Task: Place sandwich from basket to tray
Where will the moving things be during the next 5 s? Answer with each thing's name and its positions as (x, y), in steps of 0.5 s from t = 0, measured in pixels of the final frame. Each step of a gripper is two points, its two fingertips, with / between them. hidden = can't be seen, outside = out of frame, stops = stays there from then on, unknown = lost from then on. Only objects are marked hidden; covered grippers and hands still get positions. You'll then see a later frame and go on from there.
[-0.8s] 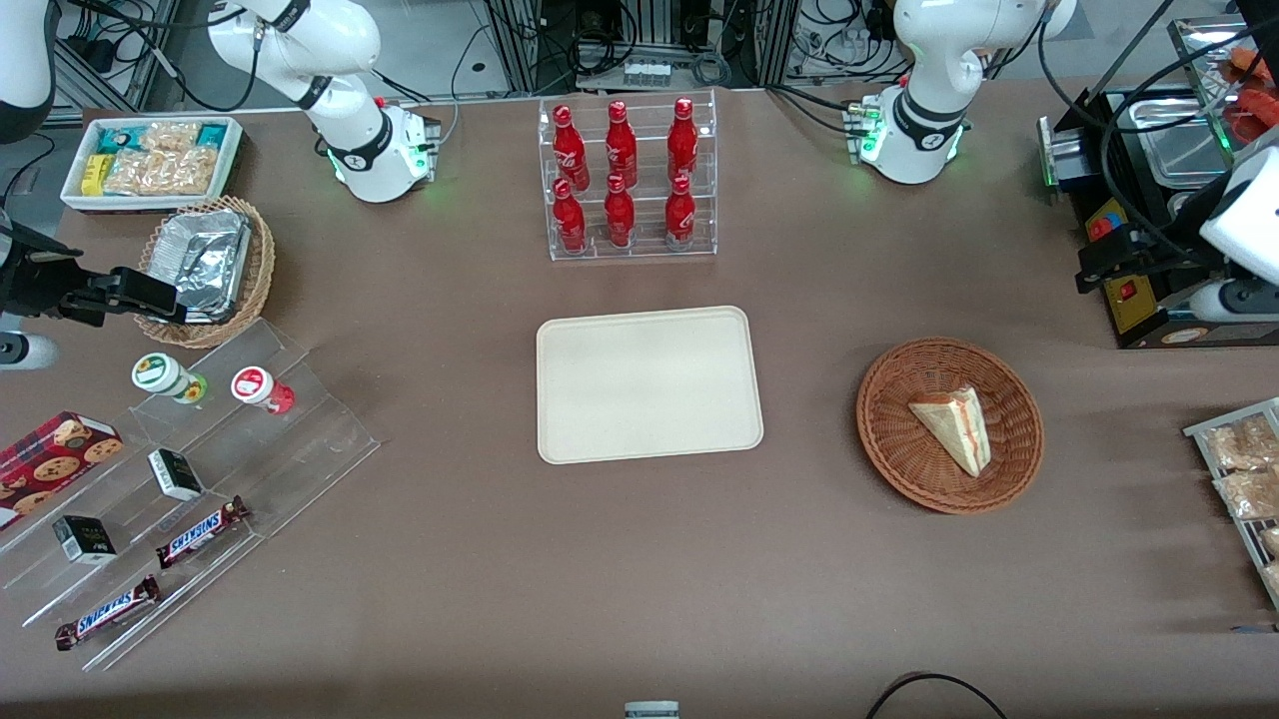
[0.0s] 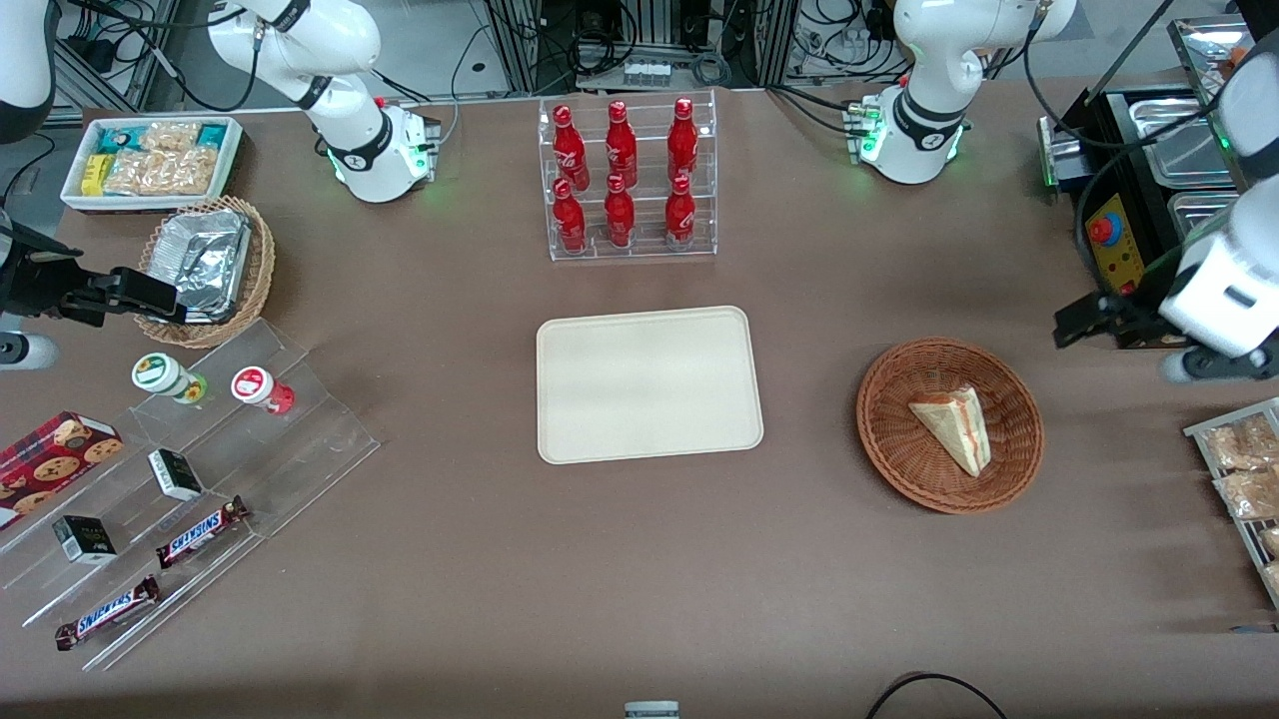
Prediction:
triangular sandwich: (957, 427) (957, 427) (957, 427) (957, 427) (957, 427) (957, 427) (957, 427) (956, 429) (940, 430) (828, 414) (715, 398)
gripper: (1061, 339)/(1138, 333) (994, 393)/(1054, 370) (964, 405)/(1015, 378) (950, 414)/(999, 386) (938, 413)/(987, 387) (936, 414)/(984, 389) (939, 410)/(975, 391) (951, 409)/(964, 402) (943, 405)/(952, 401) (815, 371)/(824, 369) (698, 348)/(708, 348)

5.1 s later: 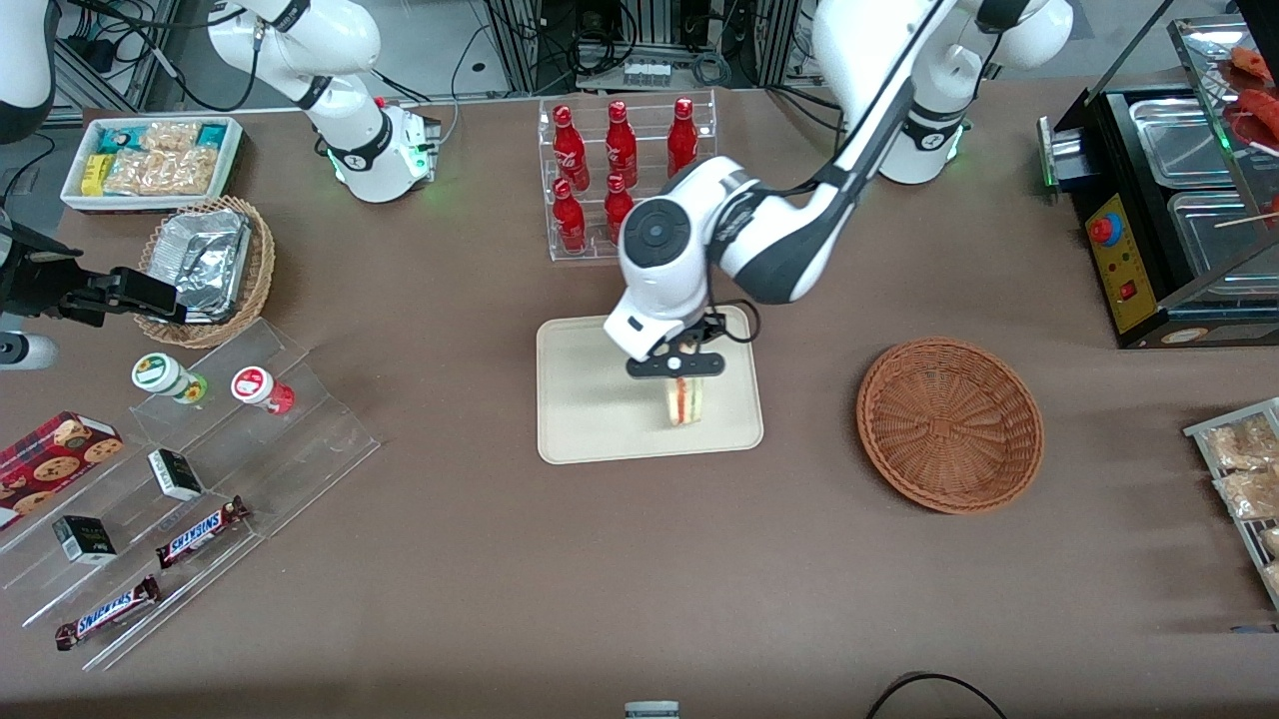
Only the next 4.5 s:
triangular sandwich: (683, 393) (651, 389) (647, 383) stops
gripper: (679, 347)/(688, 347) (646, 351)/(654, 351) (641, 347)/(648, 347) (632, 346)/(658, 344) (612, 349)/(666, 343) (679, 349)/(742, 333) (784, 346)/(854, 328) (931, 310)/(1009, 296) (1030, 293)/(1112, 283) (1079, 269)/(1163, 266)

